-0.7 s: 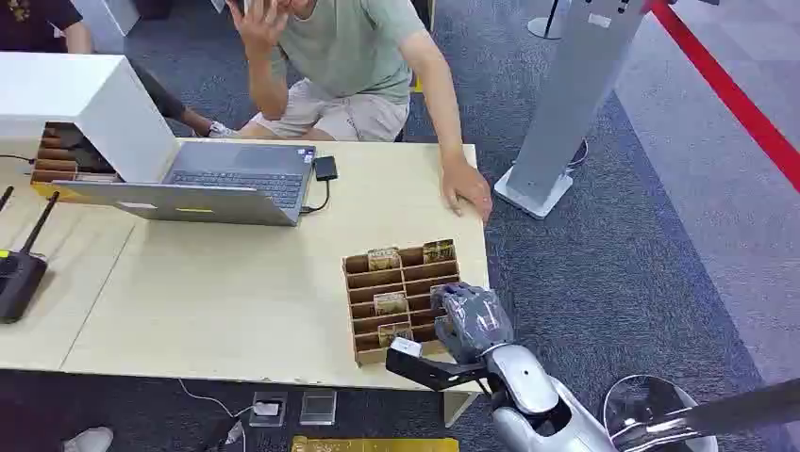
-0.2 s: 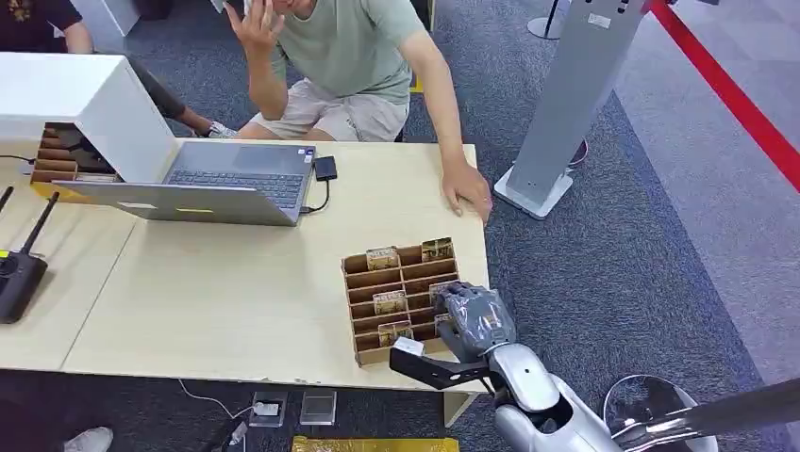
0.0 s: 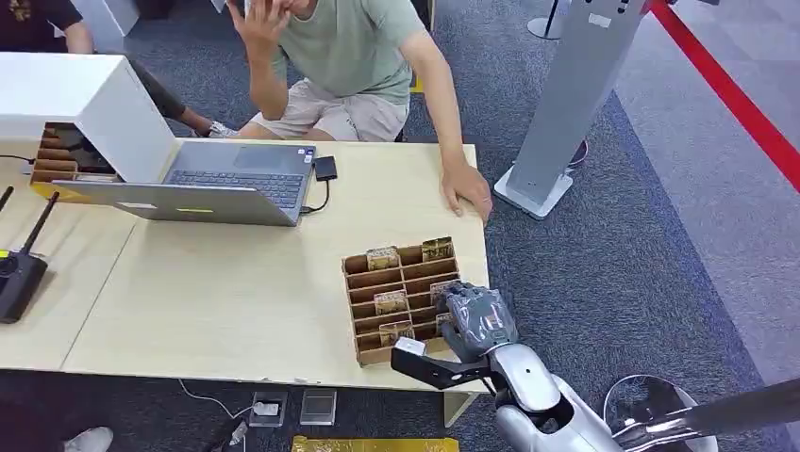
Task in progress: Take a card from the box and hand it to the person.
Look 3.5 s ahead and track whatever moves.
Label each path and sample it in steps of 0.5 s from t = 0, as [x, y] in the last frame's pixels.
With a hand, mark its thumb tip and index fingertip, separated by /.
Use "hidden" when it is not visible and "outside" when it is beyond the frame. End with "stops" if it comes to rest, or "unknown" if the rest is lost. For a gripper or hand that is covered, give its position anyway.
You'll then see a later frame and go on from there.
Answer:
brown compartment box: [404, 300] [413, 298] [424, 292] [430, 280] stops
gold patterned card: [452, 322] [458, 322] [457, 324] [459, 316] [453, 299] [430, 257] [402, 200] [374, 143]
robot hand: [445, 325]/[442, 305] [450, 325]/[447, 309] [453, 326]/[452, 312] [455, 323]/[455, 310] [457, 312]/[457, 297] [441, 273]/[441, 256] [414, 217]/[413, 201] [387, 162]/[386, 145]
human hand on the left: [228, 1]/[248, 0] [235, 0]/[256, 0] [234, 1]/[259, 0] [242, 2]/[256, 0] [247, 30]/[237, 31] [246, 62]/[225, 65] [246, 83]/[224, 87] [246, 104]/[223, 108]
human hand on the right: [459, 215]/[484, 222] [459, 215]/[484, 223] [459, 215]/[484, 223] [459, 215]/[484, 222] [459, 215]/[484, 221] [442, 183]/[464, 197] [413, 129]/[432, 158] [384, 76]/[399, 119]

